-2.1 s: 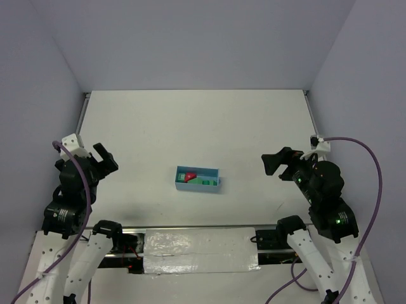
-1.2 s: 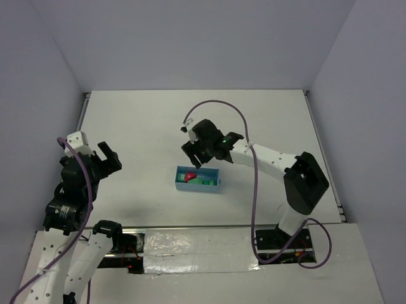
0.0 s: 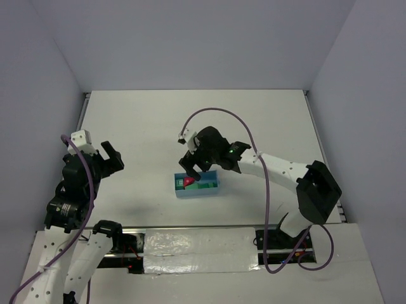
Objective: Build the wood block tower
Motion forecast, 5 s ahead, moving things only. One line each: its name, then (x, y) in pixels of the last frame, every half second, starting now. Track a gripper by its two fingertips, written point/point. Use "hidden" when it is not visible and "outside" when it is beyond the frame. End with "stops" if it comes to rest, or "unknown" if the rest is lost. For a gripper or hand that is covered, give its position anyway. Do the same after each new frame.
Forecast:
blue plastic bin: (197, 184) (191, 182) (180, 160) (176, 140) (169, 149) (165, 155) (163, 160) stops
red roof block: (189, 181) (186, 178) (180, 158) hidden hidden hidden hidden hidden hidden hidden (119, 186)
small green cube: (211, 186) (205, 186) (187, 174) hidden hidden hidden hidden hidden hidden hidden hidden
small green cube: (180, 183) (177, 178) (171, 153) hidden hidden hidden hidden hidden hidden hidden hidden
green notched block: (192, 187) (188, 183) (172, 162) hidden hidden hidden hidden hidden hidden hidden hidden
dark green rectangular block: (202, 186) (197, 184) (179, 168) hidden hidden hidden hidden hidden hidden hidden hidden
left gripper: (91, 151)/(104, 143) (91, 151)/(105, 142) (92, 151)/(105, 142) (89, 150)/(103, 141) (89, 150)/(103, 141) (88, 151)/(101, 142) (84, 153)/(98, 144) stops
right gripper: (197, 179)/(206, 170) (194, 174)/(197, 171) (181, 155)/(184, 152) (169, 136)/(172, 133) (160, 146)/(164, 142) (156, 155)/(160, 151) (153, 152)/(158, 146) (159, 161)/(167, 154) (162, 172)/(170, 166) (157, 172)/(164, 166) (150, 159)/(156, 154)

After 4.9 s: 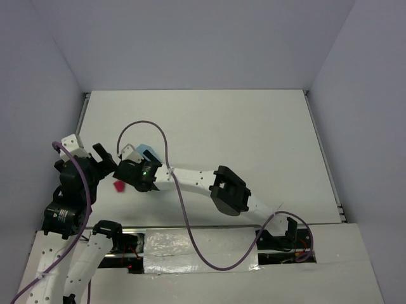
blue plastic bin: (154, 162) (189, 159) (239, 155) (267, 154) (274, 155) (280, 157) (294, 159) (302, 154) (300, 154) hidden (301, 153)
red roof block: (119, 186) hidden hidden hidden hidden hidden hidden hidden hidden (77, 219) hidden
left gripper: (82, 155)/(96, 145) (82, 155)/(96, 145) (83, 154)/(97, 145) (89, 152)/(102, 143) (91, 151)/(104, 143) (92, 151)/(105, 143) (95, 150)/(109, 142) (98, 149)/(111, 142) (96, 150)/(109, 143) (95, 145)/(108, 136) (49, 186)/(67, 182)
right gripper: (141, 157)/(147, 151) (177, 165)/(184, 162) (232, 159)/(242, 163) (263, 144)/(274, 149) (257, 148)/(266, 151) (265, 153)/(272, 155) (280, 158)/(286, 159) (288, 155)/(294, 156) (286, 154)/(293, 154) (252, 134)/(265, 136) (231, 158)/(248, 160)

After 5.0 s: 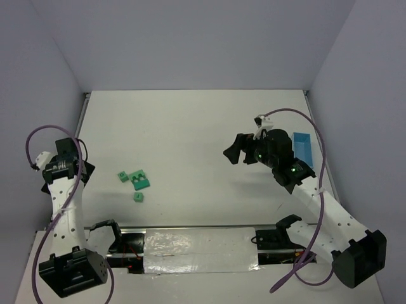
red roof block: hidden hidden hidden hidden hidden hidden hidden (128, 156) (145, 152) stops
left gripper: (44, 190)/(63, 187) (43, 206)/(61, 202) (49, 212)/(66, 209) (58, 215)/(75, 212) (66, 216)/(82, 212) (69, 198)/(80, 190) (97, 171)/(108, 168) (121, 156)/(134, 153) (135, 157)/(154, 149) (130, 171)/(150, 165) (127, 194)/(147, 191)
right gripper: (230, 160)/(246, 163) (221, 163)/(237, 163) (217, 165)/(233, 165) (214, 168)/(230, 168) (211, 170)/(227, 170) (212, 170)/(228, 169) (214, 170)/(229, 169) (215, 170)/(229, 169) (215, 169)/(230, 168) (215, 166)/(230, 166) (216, 163)/(232, 164)

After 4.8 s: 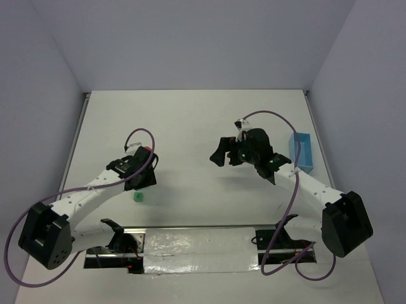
small green cube: (138, 197) (138, 197) hidden (182, 125) (183, 125) (183, 125) (183, 125) (183, 125) (183, 125) (183, 125) hidden
left gripper: (128, 189)/(148, 186) (127, 201)/(146, 197) (138, 199)/(151, 196) (167, 146)/(178, 145) (174, 128)/(189, 127) (167, 124)/(189, 121) (126, 160)/(147, 151) (110, 180)/(128, 168) (114, 178)/(126, 169) (147, 147)/(157, 144) (184, 123)/(194, 124)
right gripper: (216, 163)/(232, 164) (216, 163)/(232, 164) (219, 162)/(235, 164) (234, 157)/(248, 162) (238, 156)/(251, 161) (236, 157)/(250, 162) (232, 160)/(247, 164) (231, 161)/(246, 165) (230, 161)/(246, 165) (233, 159)/(248, 163) (235, 157)/(249, 162)

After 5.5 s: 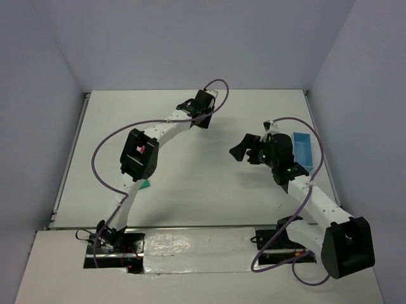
left gripper: (197, 126)/(206, 128) (194, 129)/(204, 132) (192, 130)/(202, 133) (192, 129)/(202, 132) (191, 127)/(201, 131) (190, 127)/(200, 131) (188, 128)/(200, 133) (182, 122)/(196, 128) (178, 119)/(194, 127) (176, 120)/(194, 129) (176, 121)/(194, 131)

